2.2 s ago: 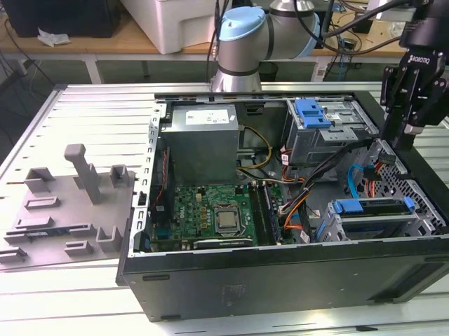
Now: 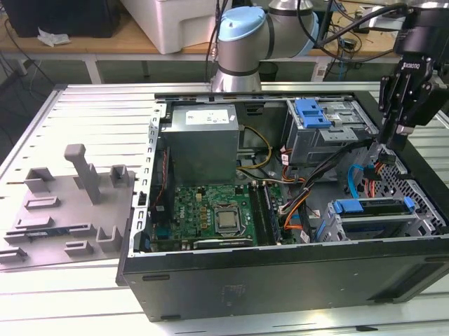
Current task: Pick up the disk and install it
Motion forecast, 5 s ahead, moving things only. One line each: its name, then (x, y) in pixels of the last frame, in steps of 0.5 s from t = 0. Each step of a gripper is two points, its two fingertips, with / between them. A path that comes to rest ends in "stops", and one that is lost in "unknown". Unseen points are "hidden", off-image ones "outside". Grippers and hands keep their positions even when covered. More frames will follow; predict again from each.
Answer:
gripper: (387, 142)/(395, 148) (385, 144)/(392, 149) (386, 146)/(394, 151) (386, 146)/(393, 150) (385, 148)/(392, 152) (384, 151)/(391, 154) (384, 153)/(391, 156) (384, 154)/(391, 158) (384, 155)/(389, 158) stops

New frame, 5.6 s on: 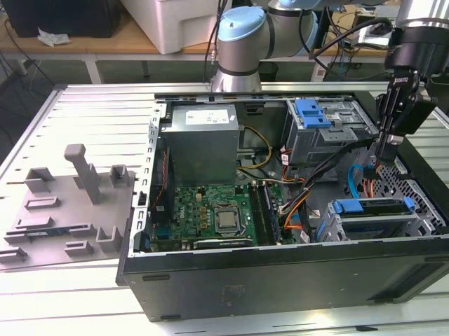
black SATA power connector: (384, 160) (385, 160) (385, 162) (383, 163) (382, 164) (381, 166) (380, 167) (380, 169) (380, 171) stops
gripper: (385, 156)/(387, 157) (386, 157)/(388, 158) (386, 159)/(388, 160) (386, 161)/(388, 162) (383, 162)/(385, 163) (381, 162)/(382, 164) (381, 163)/(383, 165) (383, 165)/(384, 167) (382, 168)/(384, 170) stops

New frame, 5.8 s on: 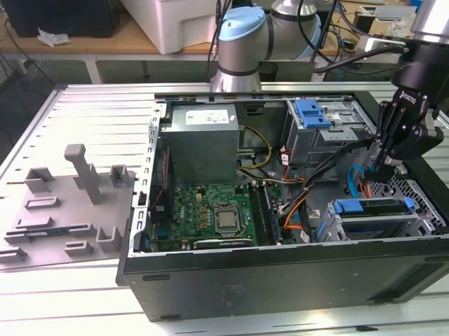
black SATA power connector: (380, 176) (381, 176) (381, 177) (382, 178) (383, 178) (385, 178) (386, 179) (386, 181) (385, 183) (386, 185) (387, 187)
gripper: (381, 172)/(383, 175) (381, 173)/(383, 175) (383, 173)/(384, 176) (384, 174)/(387, 176) (384, 175)/(386, 177) (388, 174)/(390, 177) (388, 175)/(390, 178) (388, 176)/(390, 179) (387, 179)/(390, 182) (387, 181)/(389, 184) (389, 183)/(391, 186)

